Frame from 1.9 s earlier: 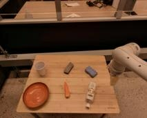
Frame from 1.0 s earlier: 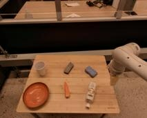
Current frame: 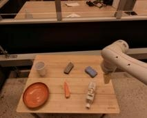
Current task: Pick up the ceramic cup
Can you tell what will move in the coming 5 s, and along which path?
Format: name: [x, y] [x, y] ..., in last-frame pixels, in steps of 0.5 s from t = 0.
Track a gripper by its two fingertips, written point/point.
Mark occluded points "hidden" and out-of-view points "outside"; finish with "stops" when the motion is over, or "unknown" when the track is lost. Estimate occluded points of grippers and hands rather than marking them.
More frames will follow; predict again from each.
robot's right gripper: [106, 83]/[101, 66] [98, 81]/[93, 65] [92, 78]/[86, 63] [87, 76]/[81, 61] [82, 74]/[76, 59] [78, 72]/[71, 58] [73, 70]/[66, 57] [69, 70]/[61, 57] [66, 69]/[58, 57] [63, 69]/[53, 58] [60, 69]/[50, 59]

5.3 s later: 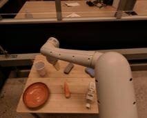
translucent white cup: [41, 68] [41, 68] [41, 68] [41, 68] [41, 67] [43, 67] [44, 68] [43, 68] [43, 68] [42, 68] [41, 68]
robot's right gripper: [58, 70]/[48, 60] [56, 70]/[46, 61] [55, 71]/[44, 62] [53, 71]/[44, 64] [51, 70]/[44, 65] [50, 70]/[44, 66] [48, 68]/[45, 66] [47, 67]/[45, 66] [47, 67]/[44, 66] [46, 67]/[43, 65] [45, 67]/[42, 65]

